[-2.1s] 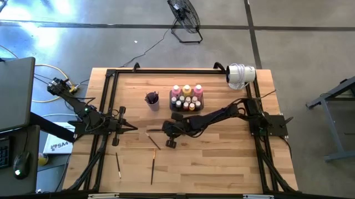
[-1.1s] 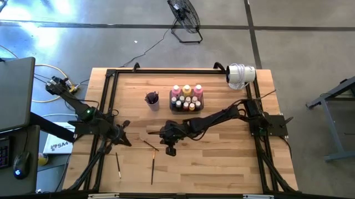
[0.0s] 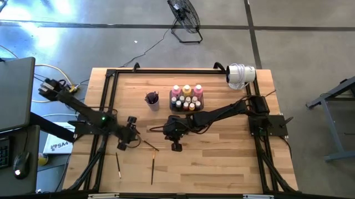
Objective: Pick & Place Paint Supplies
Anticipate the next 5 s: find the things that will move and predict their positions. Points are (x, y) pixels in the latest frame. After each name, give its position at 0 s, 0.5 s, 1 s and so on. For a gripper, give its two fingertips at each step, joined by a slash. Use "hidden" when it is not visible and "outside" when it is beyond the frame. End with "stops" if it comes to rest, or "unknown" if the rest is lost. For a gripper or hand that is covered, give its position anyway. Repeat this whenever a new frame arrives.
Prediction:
brown-handled paintbrush: (149, 144) (149, 144) (149, 144) (150, 143) (151, 143) (151, 144) (154, 143) (155, 142) (156, 140) (158, 139) (159, 135)
robot's left gripper: (140, 134)/(138, 139) (140, 135)/(138, 140) (140, 135)/(138, 140) (141, 137)/(139, 141) (140, 140)/(140, 140) (142, 142)/(142, 142) (144, 139)/(144, 139) (144, 138)/(144, 138) (145, 137)/(145, 137) (147, 136)/(147, 136) (149, 133)/(149, 133)
robot's right gripper: (165, 139)/(165, 139) (168, 139)/(168, 139) (168, 139)/(168, 139) (168, 139)/(168, 139) (173, 140)/(173, 140) (173, 141)/(173, 141) (168, 142)/(168, 142) (169, 138)/(169, 138) (169, 136)/(169, 136) (169, 136)/(169, 135) (168, 138)/(168, 133)

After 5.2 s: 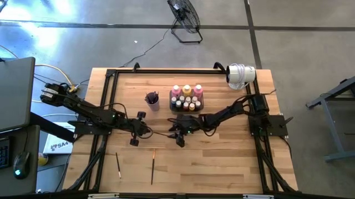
brown-handled paintbrush: (160, 134) (162, 133) (163, 132) (162, 132) (161, 132) (162, 130) (161, 128) (158, 125) (157, 123) stops
robot's left gripper: (150, 132)/(150, 132) (152, 131)/(152, 131) (152, 131)/(152, 131) (151, 132)/(151, 132) (151, 130)/(151, 131) (152, 123)/(152, 129) (146, 114)/(146, 121) (137, 116)/(135, 124) (143, 117)/(141, 125) (150, 117)/(149, 125) (150, 117)/(149, 124)
robot's right gripper: (168, 137)/(168, 132) (168, 137)/(169, 131) (168, 135)/(169, 132) (168, 134)/(168, 134) (169, 134)/(169, 134) (170, 135)/(170, 135) (175, 128)/(175, 128) (169, 128)/(169, 128) (166, 125)/(166, 124) stops

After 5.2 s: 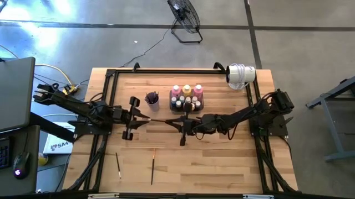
brown-handled paintbrush: (159, 121) (157, 112) (154, 104) (152, 101) (149, 97) (148, 96) (149, 97) (153, 97) stops
robot's left gripper: (150, 119)/(149, 122) (151, 117)/(151, 117) (148, 106)/(148, 106) (143, 97)/(143, 98) (143, 97)/(143, 97) (142, 95)/(142, 96) (146, 94)/(146, 94) (151, 94)/(151, 94) (151, 92)/(152, 93) (151, 89)/(153, 93) (143, 89)/(144, 91)
robot's right gripper: (166, 122)/(166, 122) (166, 122)/(166, 121) (174, 124)/(176, 118) (187, 130)/(187, 129) (183, 123)/(183, 123) (197, 112)/(197, 112) (200, 111)/(200, 111) (200, 111)/(200, 111) (200, 112)/(200, 112) stops

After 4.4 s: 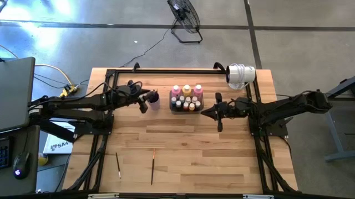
robot's left gripper: (150, 91)/(152, 94) (146, 88)/(147, 91) (140, 99)/(140, 99) (142, 113)/(142, 113) (149, 125)/(149, 125) (148, 133)/(148, 133) (151, 141)/(151, 141) (158, 149)/(158, 149) (153, 149)/(157, 151) stops

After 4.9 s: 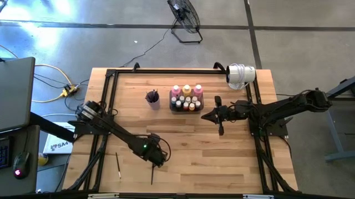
long black paintbrush with orange tip: (153, 166) (153, 166) (149, 166) (145, 161) (137, 143) (137, 129) (142, 120) (146, 127) (163, 130) (157, 103) (151, 96)
robot's left gripper: (152, 148)/(157, 151) (152, 148)/(155, 150) (154, 149)/(154, 149) (154, 145)/(154, 145) (145, 126)/(145, 126) (144, 120)/(144, 120) (140, 108)/(140, 108) (146, 114)/(146, 114) (168, 122)/(168, 122) (162, 93)/(162, 93) (150, 85)/(150, 85)

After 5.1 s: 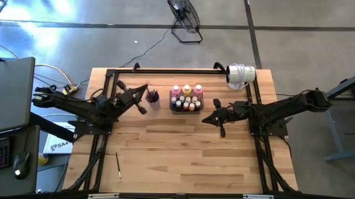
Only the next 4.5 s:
robot's left gripper: (148, 85)/(148, 85) (148, 81)/(148, 81) (153, 84)/(153, 84) (156, 88)/(156, 88) (155, 86)/(158, 89) (158, 75)/(162, 81) (161, 112)/(161, 113) (150, 149)/(150, 149) (136, 180)/(136, 180) (118, 173)/(118, 173)

